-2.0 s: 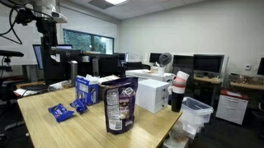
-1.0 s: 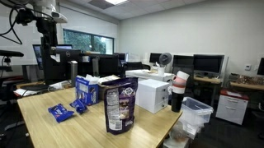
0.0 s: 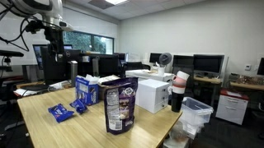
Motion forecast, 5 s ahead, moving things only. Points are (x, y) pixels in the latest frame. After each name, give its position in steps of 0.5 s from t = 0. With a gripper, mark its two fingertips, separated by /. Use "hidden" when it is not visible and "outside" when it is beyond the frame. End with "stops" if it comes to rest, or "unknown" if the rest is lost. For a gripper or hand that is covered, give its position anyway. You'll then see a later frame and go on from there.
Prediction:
gripper: (60, 62)/(54, 63) (65, 76)/(59, 76) (67, 86)/(61, 85) (67, 87)/(61, 85) (69, 95)/(61, 93) (76, 98)/(67, 97) (78, 97)/(69, 96) (89, 93)/(81, 93) (92, 95)/(83, 95) (92, 97)/(79, 98) (89, 101)/(75, 102)

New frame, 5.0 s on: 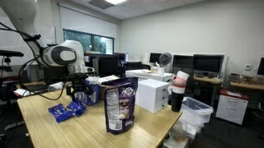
blue Oreo snack packet: (77, 107) (77, 107) (77, 106) (77, 107) (79, 108) (84, 109) (87, 109) (84, 109) stops
gripper: (89, 101)/(75, 102) (87, 102)/(73, 102) (87, 101)/(73, 100) (88, 103)/(73, 102) (87, 105)/(76, 105) (85, 106)/(80, 106) (83, 106)/(83, 106) (83, 102)/(83, 102) (82, 97)/(81, 97) (91, 95)/(81, 97) (94, 99)/(80, 102)

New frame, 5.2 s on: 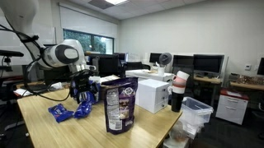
blue Oreo snack packet: (83, 110) (83, 110) (84, 111) (85, 111) (86, 110) (88, 110) (88, 106) (89, 101) (88, 87) (86, 72) (88, 70)
gripper: (95, 100)/(80, 103) (96, 103)/(81, 106) (96, 104)/(81, 107) (94, 108)/(78, 110) (93, 110)/(80, 111) (90, 111)/(84, 111) (89, 109)/(87, 109) (90, 102)/(89, 102) (90, 86)/(88, 87) (87, 71)/(86, 72) (88, 63)/(87, 64)

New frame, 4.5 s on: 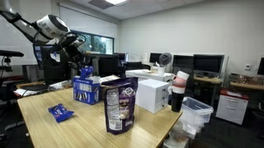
gripper: (87, 72)/(86, 73) (88, 64)/(87, 64) (90, 65)/(89, 66) (88, 71)/(87, 72) (87, 74)/(86, 75) (86, 76)/(85, 76) (86, 74)/(85, 75) stops

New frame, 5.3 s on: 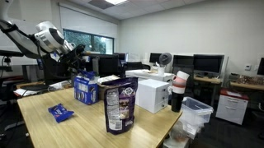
blue Oreo snack packet: (88, 75) (84, 77) (83, 78) (83, 79) (85, 80) (84, 80) (81, 81) (78, 84) hidden hidden hidden
blue Oreo box: (86, 90) (85, 91) (84, 91) (83, 91) (84, 92) (83, 92) (80, 93) (77, 93) (79, 92) stops
gripper: (85, 75)/(84, 75) (82, 78)/(81, 78) (81, 79)/(80, 80) (82, 80)/(80, 81) (84, 82)/(83, 83) (84, 83)/(83, 83) (84, 83)/(79, 84) (85, 82)/(75, 84) (86, 79)/(73, 82) (87, 75)/(74, 78) (87, 74)/(74, 77)

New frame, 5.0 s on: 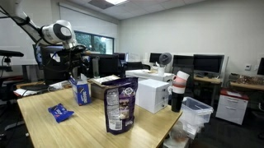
gripper: (87, 74)/(74, 77) (87, 72)/(75, 75) (85, 75)/(72, 78) (80, 80)/(72, 81) (78, 77)/(77, 77) (80, 75)/(79, 75) (81, 77)/(81, 77) (83, 78)/(82, 78) (79, 80)/(79, 80) (80, 80)/(80, 81) (84, 82)/(77, 83)

